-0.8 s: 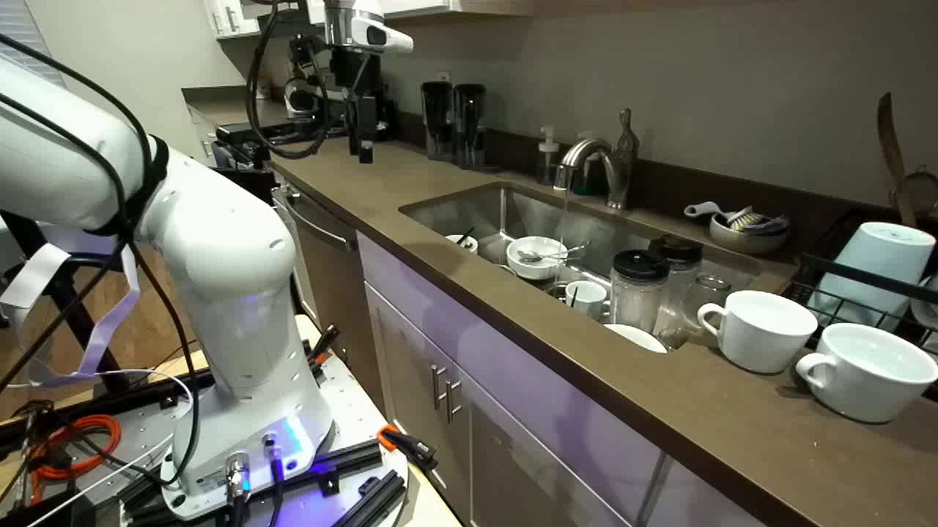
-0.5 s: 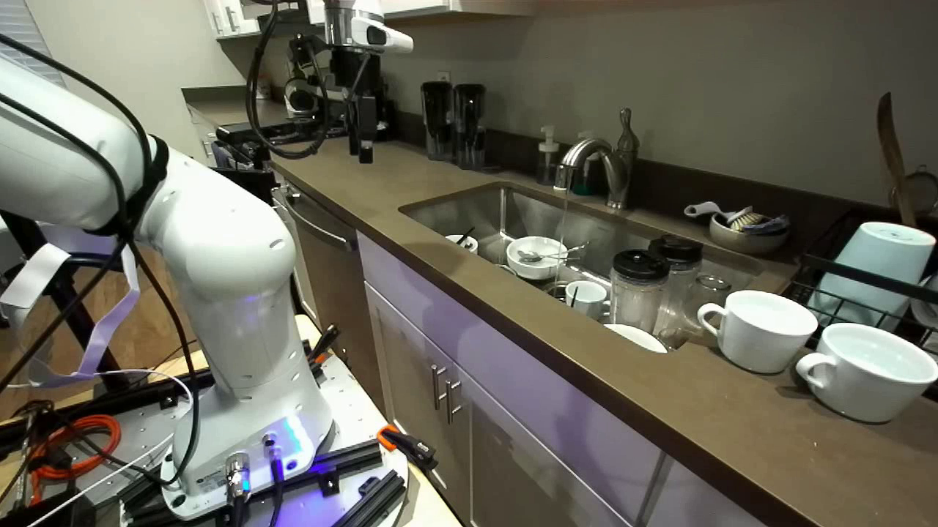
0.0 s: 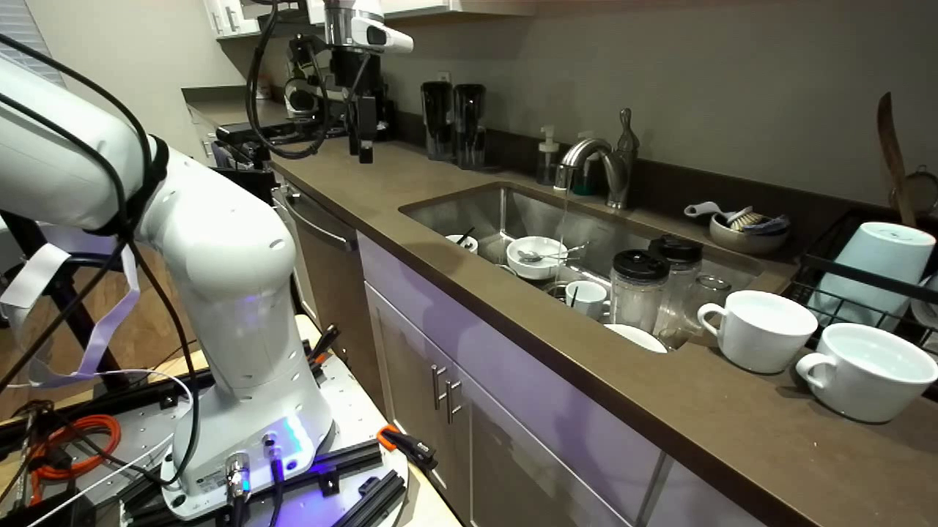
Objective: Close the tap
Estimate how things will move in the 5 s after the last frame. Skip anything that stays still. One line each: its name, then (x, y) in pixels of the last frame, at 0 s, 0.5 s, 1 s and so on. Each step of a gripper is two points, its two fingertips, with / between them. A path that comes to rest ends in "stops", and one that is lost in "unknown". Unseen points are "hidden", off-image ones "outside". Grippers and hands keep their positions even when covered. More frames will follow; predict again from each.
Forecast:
gripper: (367, 163)/(358, 156) (381, 159)/(371, 152) (454, 140)/(436, 138) (523, 118)/(494, 121) (536, 112)/(507, 115) (569, 86)/(539, 93) (594, 82)/(576, 86) (602, 84)/(600, 84) (617, 84)/(615, 84) (626, 91)/(625, 91) (636, 98)/(634, 98)

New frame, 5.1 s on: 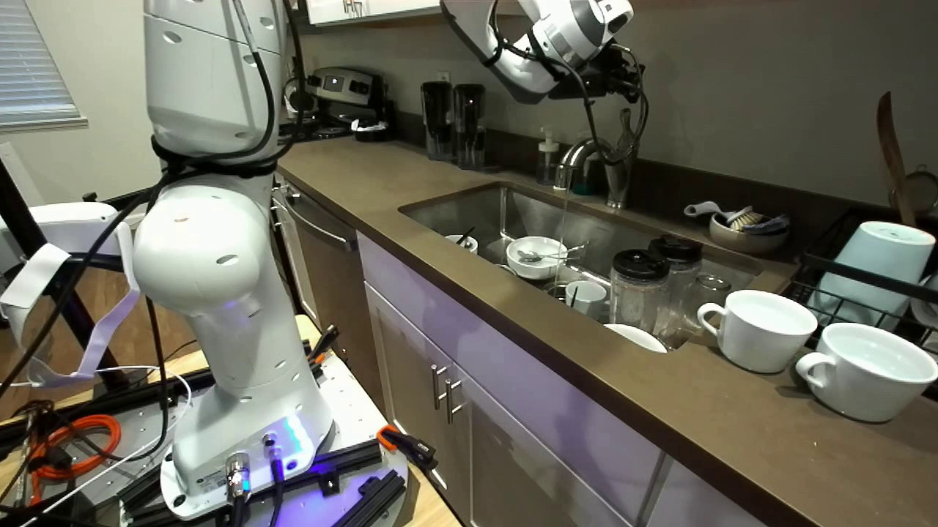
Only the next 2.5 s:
gripper: (637, 99)/(636, 99) (635, 110)/(634, 110) (633, 112)/(632, 112) (625, 111)/(624, 111) (605, 114)/(604, 114) (560, 135)/(560, 135)

